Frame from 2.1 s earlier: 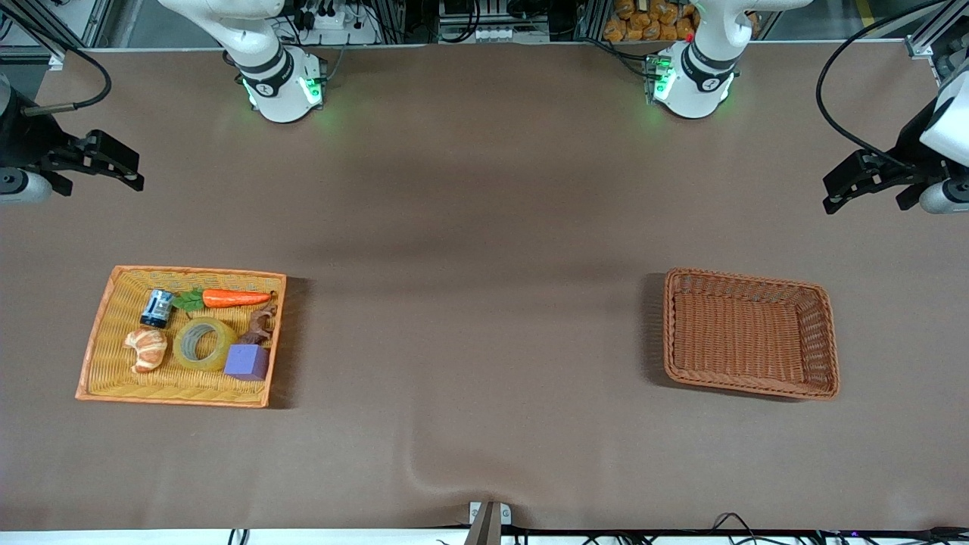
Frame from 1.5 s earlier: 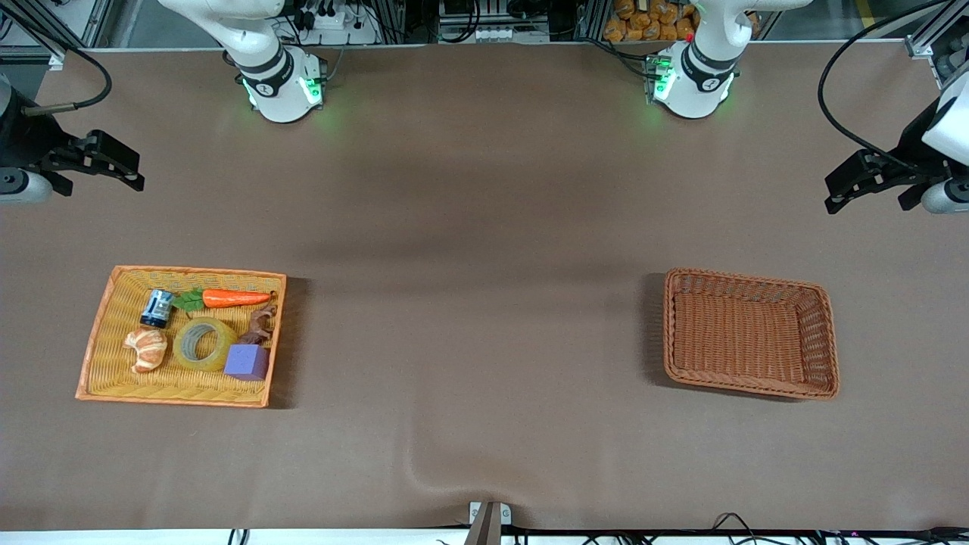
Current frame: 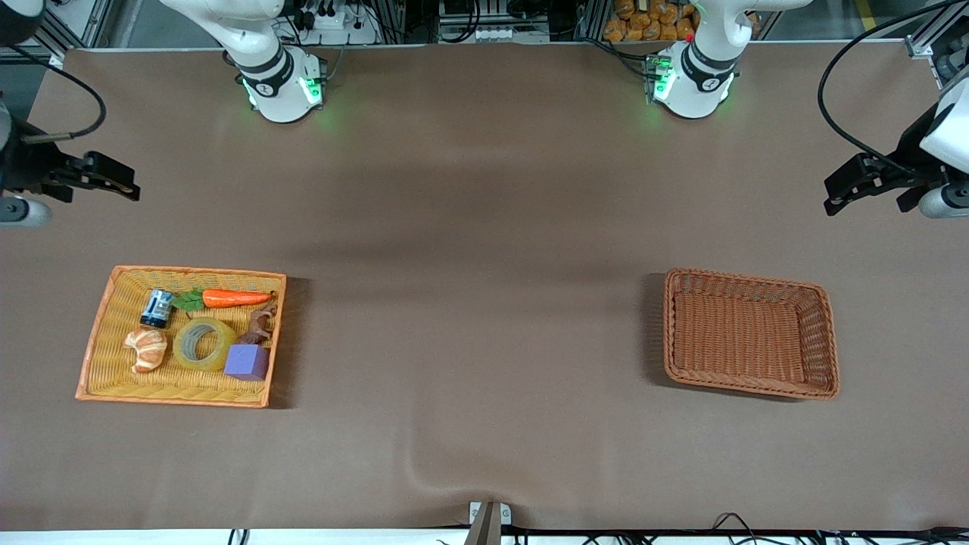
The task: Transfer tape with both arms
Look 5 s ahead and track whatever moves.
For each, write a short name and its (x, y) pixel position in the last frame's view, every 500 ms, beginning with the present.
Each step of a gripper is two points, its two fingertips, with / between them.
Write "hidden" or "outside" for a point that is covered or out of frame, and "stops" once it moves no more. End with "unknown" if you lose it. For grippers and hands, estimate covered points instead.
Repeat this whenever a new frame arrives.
yellow tape roll: (204, 344) (204, 344) (204, 344) (204, 344) (204, 343) (207, 328) (213, 298) (340, 317) (431, 338) stops
robot's right gripper: (76, 197)/(138, 195) (132, 270)/(179, 272) (124, 307)/(164, 317) (153, 322)/(189, 338) (183, 329)/(193, 334) (160, 319)/(169, 323) (182, 284)/(191, 288) (336, 297)/(345, 303) (415, 317)/(426, 328) (338, 317)/(374, 343) (228, 304)/(275, 321)

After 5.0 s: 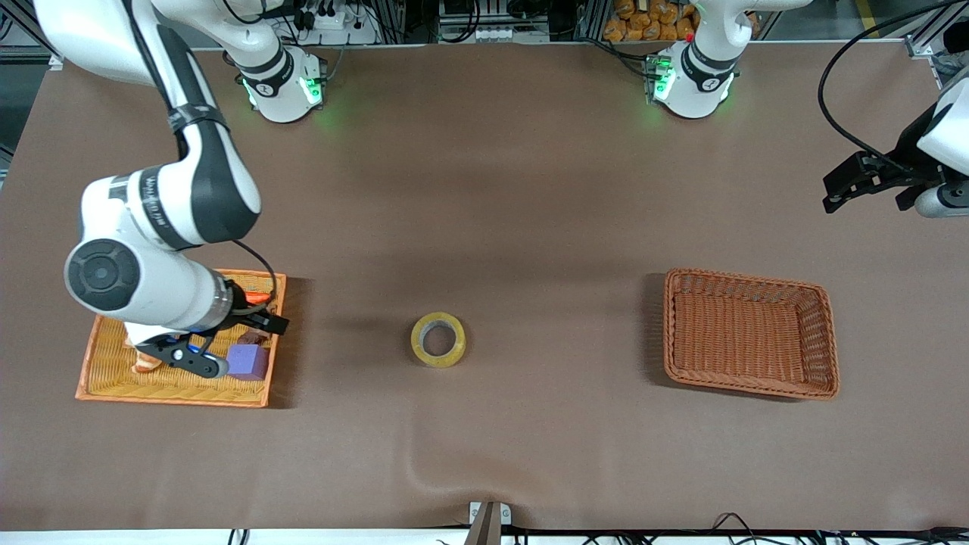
yellow tape roll: (438, 339) (438, 339) (438, 339) (438, 339) (438, 339) (438, 339) (438, 339) (438, 339) (437, 340) (435, 343) (475, 339)
robot's left gripper: (829, 208)/(896, 204) (826, 207)/(892, 205) (827, 206)/(893, 204) (814, 206)/(880, 205) (710, 220)/(770, 224) (532, 260)/(582, 258) (475, 304)/(517, 297) (449, 317)/(486, 308) (445, 332)/(470, 324) (448, 334)/(457, 331) (470, 335)/(480, 331)
robot's right gripper: (232, 305)/(278, 322) (176, 295)/(225, 299) (188, 302)/(233, 300) (184, 297)/(230, 294) (159, 282)/(207, 280) (138, 268)/(189, 266) (124, 255)/(177, 254) (105, 238)/(161, 237) (91, 216)/(150, 215) (67, 181)/(130, 180) (72, 174)/(136, 172)

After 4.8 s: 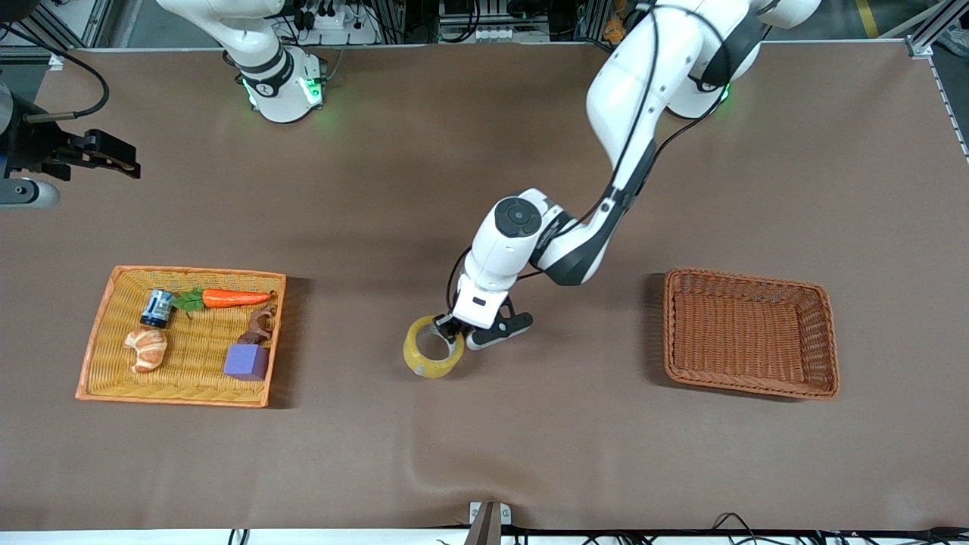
yellow tape roll: (433, 347) (544, 326) (689, 321) (721, 326) stops
robot's left gripper: (449, 339)/(458, 336) (551, 317)/(562, 312) (721, 314)/(733, 310) (741, 326)/(751, 324) (761, 333)/(791, 329) (823, 279)/(882, 276) (849, 224)/(914, 220) (856, 205)/(924, 201) (853, 194)/(921, 190) stops
robot's right gripper: (72, 174)/(136, 171) (67, 174)/(131, 173) (63, 175)/(129, 172) (85, 171)/(151, 166) (65, 172)/(133, 169) (51, 179)/(119, 178) stops

